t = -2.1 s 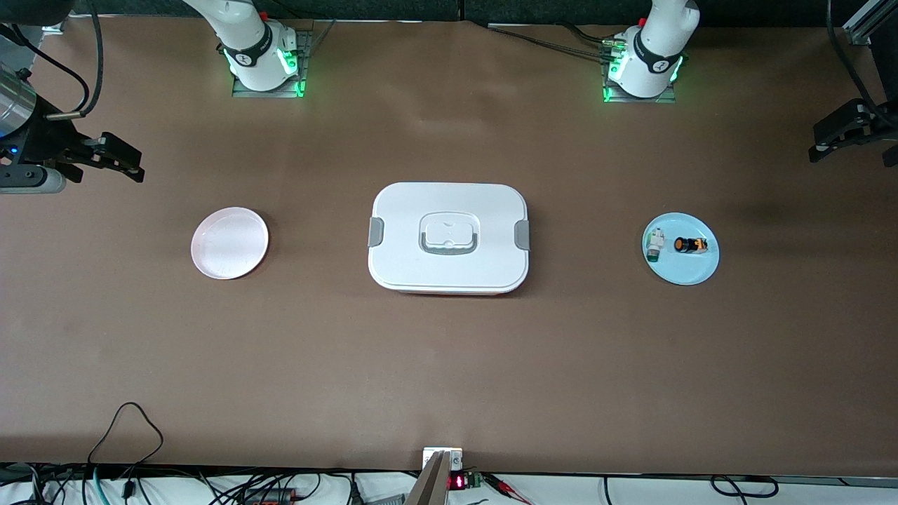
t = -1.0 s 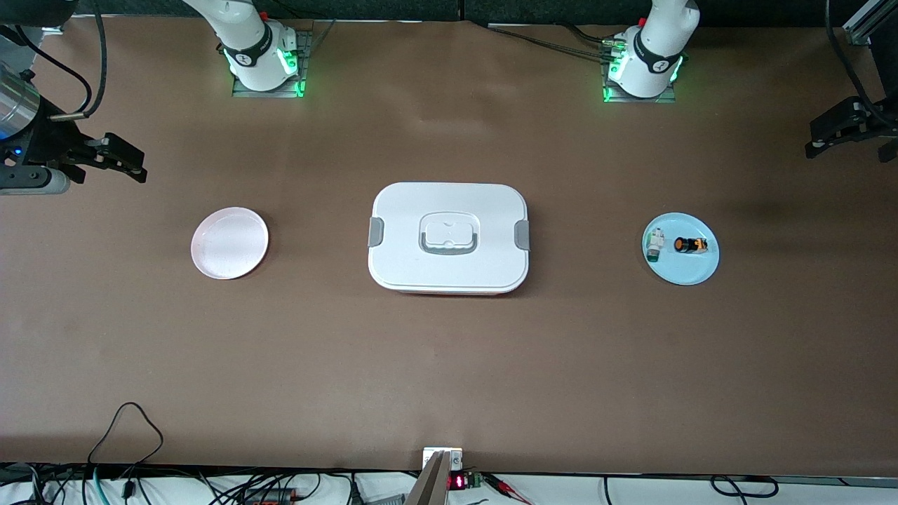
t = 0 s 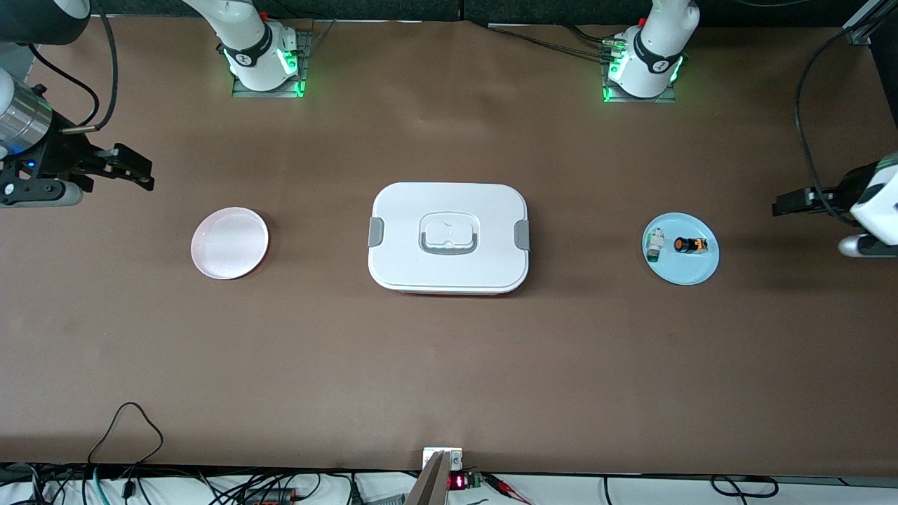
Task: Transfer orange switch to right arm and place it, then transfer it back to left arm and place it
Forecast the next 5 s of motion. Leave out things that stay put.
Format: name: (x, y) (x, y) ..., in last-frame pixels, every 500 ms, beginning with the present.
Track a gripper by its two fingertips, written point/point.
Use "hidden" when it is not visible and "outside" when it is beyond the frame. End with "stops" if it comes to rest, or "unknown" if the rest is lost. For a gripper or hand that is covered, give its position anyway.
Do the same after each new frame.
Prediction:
orange and black switch: (690, 245) (690, 245) (690, 245) (690, 245) (690, 245) (690, 245) (690, 245) (685, 238) (679, 230) (607, 181) (531, 127)
robot's left gripper: (773, 211)/(824, 211) (732, 234)/(776, 235) (710, 247)/(745, 247) (691, 252)/(725, 253) (681, 249)/(714, 251) (676, 247)/(708, 249) (678, 247)/(702, 248) (680, 246)/(704, 248) (664, 229)/(691, 228) (593, 174)/(622, 166) (519, 138)/(546, 117)
robot's right gripper: (94, 187)/(150, 186) (101, 171)/(158, 167) (104, 170)/(161, 166) (106, 170)/(163, 164) (112, 169)/(169, 163) (112, 168)/(168, 162) (113, 168)/(169, 162) (114, 169)/(169, 162) (148, 173)/(197, 163) (207, 184)/(243, 172) (250, 196)/(276, 194)

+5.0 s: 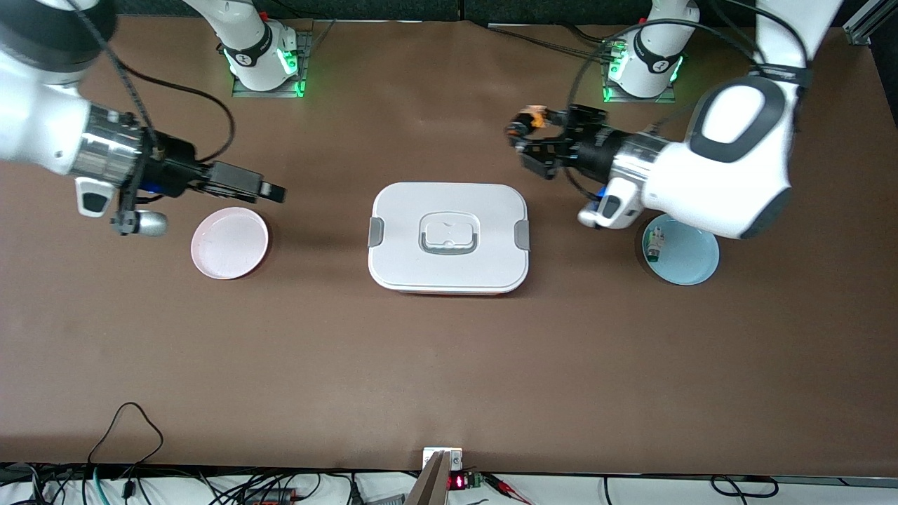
orange and black switch: (526, 123) (458, 136) (441, 144) (425, 152) (421, 155) (420, 155) (420, 156) (419, 156) (403, 161) (344, 178) (246, 203)
robot's left gripper: (512, 137)/(538, 115) (442, 153)/(462, 122) (424, 166)/(441, 130) (411, 172)/(427, 136) (412, 173)/(427, 136) (412, 173)/(427, 136) (411, 173)/(427, 136) (411, 174)/(427, 137) (414, 187)/(432, 137) (415, 189)/(434, 138) (426, 164)/(459, 136)
robot's right gripper: (255, 197)/(281, 196) (324, 195)/(352, 190) (366, 178)/(397, 165) (401, 163)/(437, 147) (398, 169)/(434, 154) (411, 162)/(445, 150) (425, 159)/(446, 153) (427, 160)/(444, 155) (415, 163)/(432, 159) (357, 183)/(371, 182) (248, 205)/(261, 205)

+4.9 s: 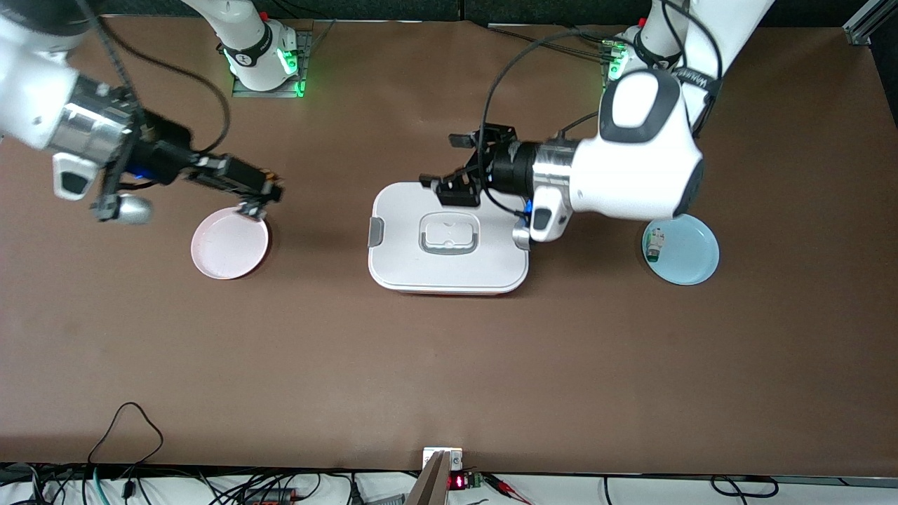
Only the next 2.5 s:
orange and black switch: (260, 196) (205, 225) (195, 252) (218, 247) (227, 247) (230, 248)
robot's left gripper: (421, 178)/(449, 141) (458, 148)/(502, 144) (494, 152)/(541, 157) (579, 154)/(630, 152) (650, 161)/(702, 162) (681, 168)/(734, 170)
robot's right gripper: (271, 197)/(283, 197) (208, 224)/(227, 223) (193, 255)/(212, 254) (216, 246)/(232, 245) (226, 250)/(241, 250) (207, 253)/(239, 251)

